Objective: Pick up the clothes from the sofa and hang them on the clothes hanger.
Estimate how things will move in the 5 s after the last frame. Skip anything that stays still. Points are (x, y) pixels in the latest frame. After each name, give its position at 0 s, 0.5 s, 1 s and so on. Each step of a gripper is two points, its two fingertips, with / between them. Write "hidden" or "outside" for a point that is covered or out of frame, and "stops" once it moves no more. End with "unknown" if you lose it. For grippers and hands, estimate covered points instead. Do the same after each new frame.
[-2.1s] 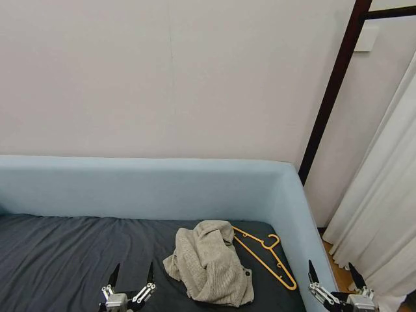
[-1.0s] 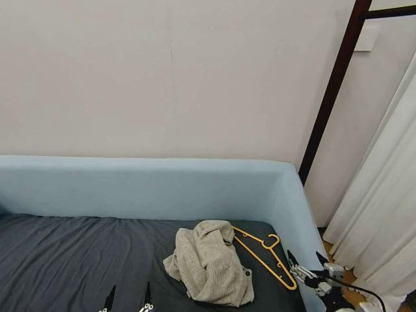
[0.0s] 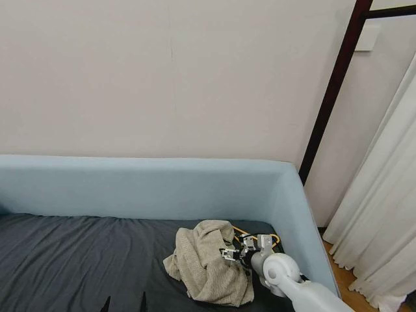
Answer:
beige knit jacket: (209, 265) (209, 265) (210, 261) (211, 254) (236, 239) (268, 228) (258, 244) (223, 265) (210, 261) (206, 263) (201, 266)
robot's left gripper: (110, 299)/(142, 295) (108, 297)/(141, 292) (107, 297)/(140, 291) (107, 296)/(139, 290) (106, 293)/(138, 287) (106, 288)/(137, 282) (99, 294)/(131, 287) (87, 297)/(120, 288) stops
robot's right gripper: (240, 250)/(221, 249) (229, 262)/(219, 262) (226, 260)/(225, 260) (231, 244)/(231, 244) (266, 185)/(266, 185) (303, 123)/(303, 123) (245, 201)/(245, 201) (177, 239)/(177, 240) (145, 233)/(144, 233) (137, 239)/(128, 244) (165, 244)/(148, 259)

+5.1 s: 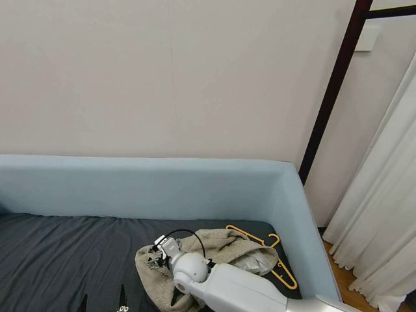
robot's left gripper: (87, 297)/(121, 287) (97, 297)/(129, 289) (100, 299)/(132, 291) (98, 300)/(130, 293) (98, 300)/(130, 292) (97, 301)/(129, 293) (96, 301)/(128, 293) (96, 301)/(128, 292) (96, 298)/(128, 291) (102, 284)/(131, 276) (127, 264)/(153, 259)
robot's right gripper: (171, 241)/(152, 256) (226, 227)/(207, 238) (254, 242)/(238, 259) (239, 241)/(231, 260) (238, 245)/(235, 265) (235, 240)/(233, 260) (223, 247)/(224, 257) (226, 251)/(226, 251) (225, 236)/(225, 236) (230, 231)/(230, 231) (238, 211)/(238, 211)

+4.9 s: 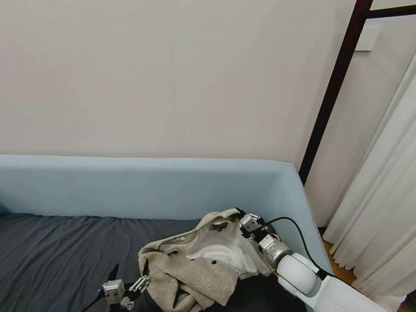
beige knit jacket: (205, 260) (206, 261) (209, 260) (212, 261) (212, 261) (212, 261) (213, 262) (214, 262) (215, 262) (216, 261) (218, 260)
robot's left gripper: (118, 266)/(145, 261) (165, 262)/(187, 255) (168, 255)/(189, 248) (171, 260)/(190, 250) (174, 262)/(189, 253) (179, 259)/(190, 251) (178, 256)/(186, 250) (180, 256)/(188, 250) (183, 252)/(183, 252) (177, 256)/(177, 256) (178, 274)/(178, 274)
robot's right gripper: (237, 210)/(237, 210) (241, 216)/(241, 216) (248, 217)/(248, 217) (254, 221)/(254, 221) (257, 221)/(257, 221) (257, 226)/(257, 226) (259, 227)/(259, 227) (260, 228)/(260, 228) (265, 228)/(264, 228) (263, 228)/(263, 228) (260, 215)/(260, 216)

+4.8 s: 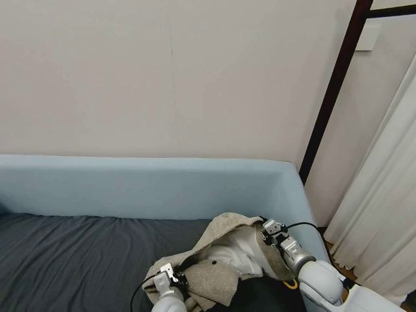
beige knit jacket: (217, 261) (219, 257) (217, 248) (218, 228) (214, 240) (207, 258) (201, 270) (199, 270) (197, 271) (193, 270) (185, 269)
robot's left gripper: (176, 271)/(176, 271) (177, 266)/(177, 266) (163, 237)/(163, 237) (140, 182)/(140, 182) (132, 153)/(132, 153) (130, 228)/(130, 228) (128, 238)/(128, 238) (130, 250)/(130, 250) (122, 251)/(122, 251) (103, 243)/(103, 243) (91, 232)/(92, 232)
robot's right gripper: (260, 219)/(260, 219) (260, 208)/(260, 208) (263, 203)/(263, 203) (277, 188)/(277, 188) (282, 195)/(282, 195) (272, 220)/(272, 220) (261, 228)/(261, 228) (252, 224)/(251, 224) (269, 227)/(255, 230) (290, 243)/(269, 248) (279, 242)/(259, 245)

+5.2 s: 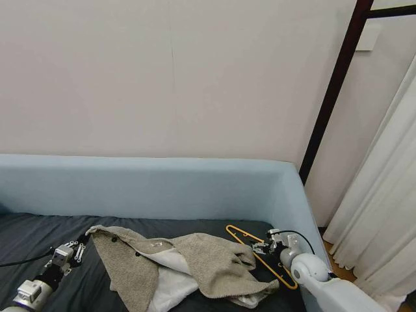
beige knit jacket: (182, 268) (184, 269) (186, 270) (187, 270) (188, 269) (188, 269) (189, 268) (192, 269) stops
orange plastic hanger: (263, 253) (263, 253) (263, 253) (263, 246) (264, 235) (259, 230) (243, 239) (222, 249) (206, 249) (195, 248) (197, 240)
robot's left gripper: (90, 231)/(90, 231) (102, 233)/(102, 233) (105, 232)/(106, 232) (108, 232)/(108, 232) (112, 231)/(112, 231) (118, 224)/(118, 224) (127, 216)/(127, 216) (144, 225)/(144, 225) (153, 232)/(153, 232) (161, 237)/(161, 237) (148, 227)/(148, 227)
robot's right gripper: (271, 239)/(252, 241) (279, 248)/(262, 250) (280, 253)/(267, 254) (274, 255)/(271, 255) (275, 250)/(274, 250) (282, 226)/(281, 227) (263, 237)/(262, 238) (247, 250)/(246, 252) (232, 250)/(231, 251) (216, 246)/(215, 247) (224, 240)/(223, 241)

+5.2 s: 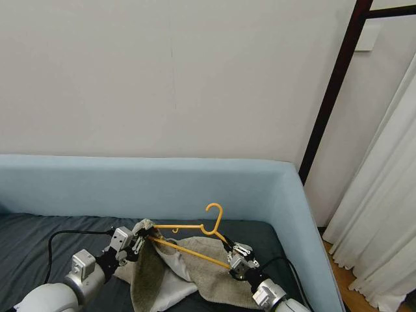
beige knit jacket: (193, 269) (189, 268) (182, 266) (178, 263) (182, 256) (187, 249) (194, 249) (195, 253) (190, 256) stops
orange plastic hanger: (198, 238) (171, 238) (161, 238) (161, 236) (174, 228) (188, 221) (199, 222) (198, 223) (189, 221) stops
robot's left gripper: (152, 227)/(152, 227) (155, 229)/(155, 229) (159, 229)/(159, 229) (172, 233)/(172, 233) (198, 241)/(198, 241) (197, 253)/(199, 255) (191, 249)/(203, 268) (166, 197)/(185, 217) (153, 202)/(170, 221) (156, 200)/(169, 221) (165, 205)/(174, 225)
robot's right gripper: (224, 238)/(223, 240) (197, 236)/(196, 238) (185, 239)/(184, 240) (185, 234)/(184, 235) (197, 225)/(196, 226) (206, 220)/(205, 221) (221, 220)/(220, 221) (221, 221)/(220, 222) (207, 216)/(206, 217) stops

